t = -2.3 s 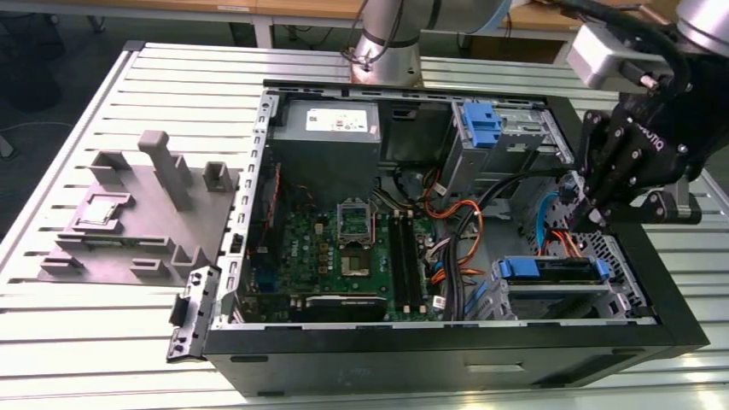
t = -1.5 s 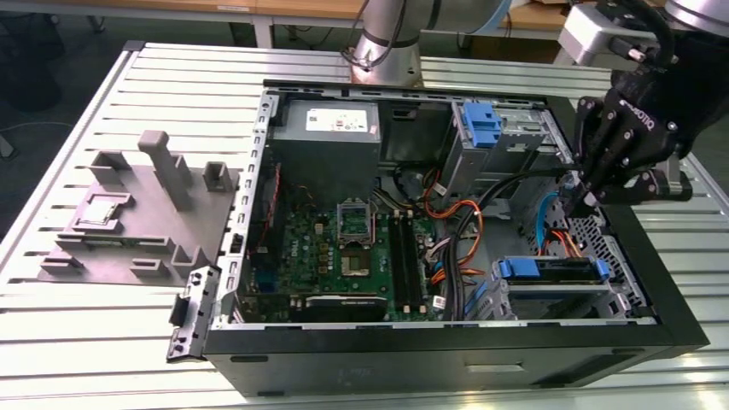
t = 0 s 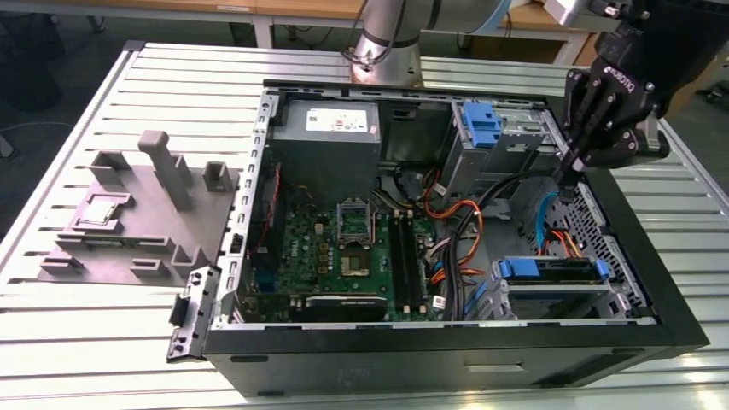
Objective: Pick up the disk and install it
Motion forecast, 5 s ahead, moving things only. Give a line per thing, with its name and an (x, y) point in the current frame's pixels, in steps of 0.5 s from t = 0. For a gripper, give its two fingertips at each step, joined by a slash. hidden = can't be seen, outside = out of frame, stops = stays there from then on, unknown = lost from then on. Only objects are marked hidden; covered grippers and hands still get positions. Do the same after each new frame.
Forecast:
black Robotiq gripper: (566, 188)/(559, 174) (571, 194)/(561, 176) (576, 201)/(562, 178) (579, 207)/(563, 181) (577, 209)/(563, 187) (575, 211)/(563, 192) (573, 213)/(564, 198) (572, 215)/(564, 203) (572, 217)/(564, 205) stops

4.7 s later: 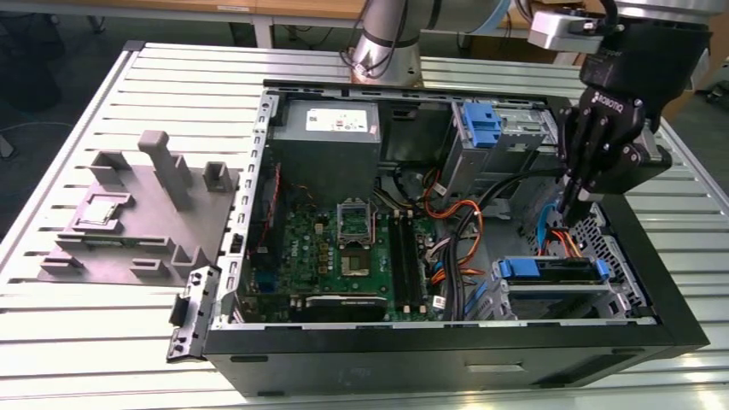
black Robotiq gripper: (572, 220)/(564, 208) (571, 224)/(563, 212) (569, 227)/(562, 216) (568, 231)/(561, 220) (567, 235)/(560, 224) (567, 238)/(560, 227) (566, 242)/(559, 231) (565, 245)/(558, 234) (564, 247)/(558, 235) (565, 251)/(558, 240) (566, 256)/(559, 244)

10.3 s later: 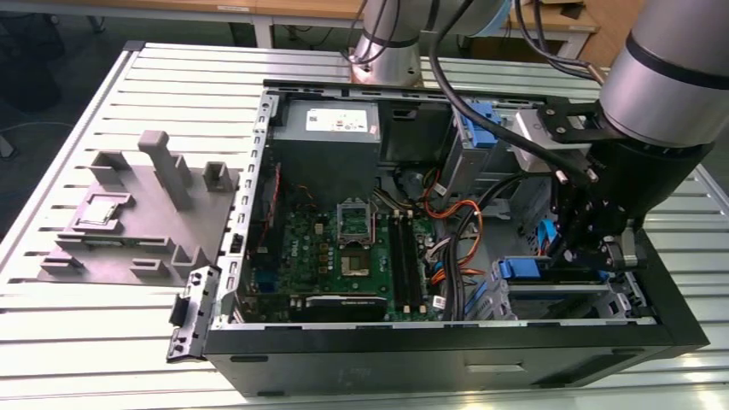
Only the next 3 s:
black Robotiq gripper: (557, 266)/(551, 255) (557, 266)/(551, 255) (557, 267)/(551, 254) (562, 266)/(554, 247) (572, 257)/(562, 236) stops

